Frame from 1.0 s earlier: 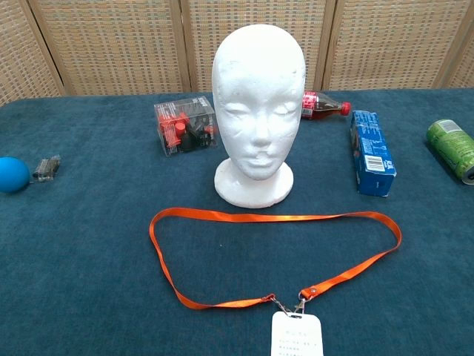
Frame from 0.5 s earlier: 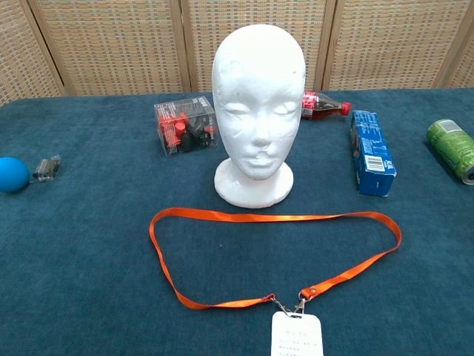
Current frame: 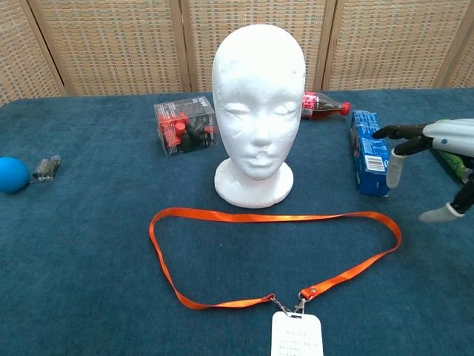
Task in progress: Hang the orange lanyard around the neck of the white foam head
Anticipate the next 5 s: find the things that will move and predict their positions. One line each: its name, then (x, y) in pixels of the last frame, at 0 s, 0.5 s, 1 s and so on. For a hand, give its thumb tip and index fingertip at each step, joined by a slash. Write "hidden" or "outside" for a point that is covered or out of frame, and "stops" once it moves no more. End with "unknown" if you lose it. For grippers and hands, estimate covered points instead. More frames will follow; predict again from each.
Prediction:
orange lanyard with white badge: (278, 276) (278, 276) (279, 276) (279, 276) (280, 273) (282, 267) (284, 265) (286, 265) (286, 267) (287, 266) (281, 238)
left robot hand: outside outside outside outside outside (26, 192)/(60, 115) (145, 200)/(163, 171) (182, 216)/(192, 202) (189, 218)/(194, 213) (194, 212)/(198, 210) (166, 138)/(172, 136)
right robot hand: (420, 218)/(392, 186) (373, 222)/(355, 202) (366, 221)/(357, 209) (362, 218)/(360, 212) (362, 206)/(365, 201) (370, 188)/(373, 183) (377, 182)/(380, 177) (380, 184)/(383, 180) (381, 187)/(384, 183) (384, 186)/(387, 182) (387, 124)/(388, 119)

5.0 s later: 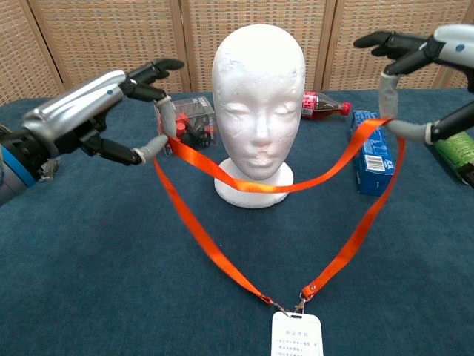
orange lanyard with white badge: (281, 238) (265, 165) (257, 128) (254, 123) (271, 186) (270, 185) (270, 185) (270, 185) (270, 186) (271, 192) (281, 215)
left robot hand: (166, 138)/(172, 136) (136, 32)/(140, 27) (140, 12)/(144, 8) (136, 23)/(137, 8) (139, 63)/(136, 0) (86, 87)/(96, 3) (10, 116)/(22, 13) outside outside outside outside
right robot hand: (387, 124)/(388, 119) (376, 13)/(382, 4) outside outside (355, 22)/(351, 0) (407, 18)/(407, 0) (455, 66)/(452, 36) (436, 227)/(379, 185) (368, 239)/(325, 206) (360, 255)/(318, 228) (376, 301)/(324, 272)

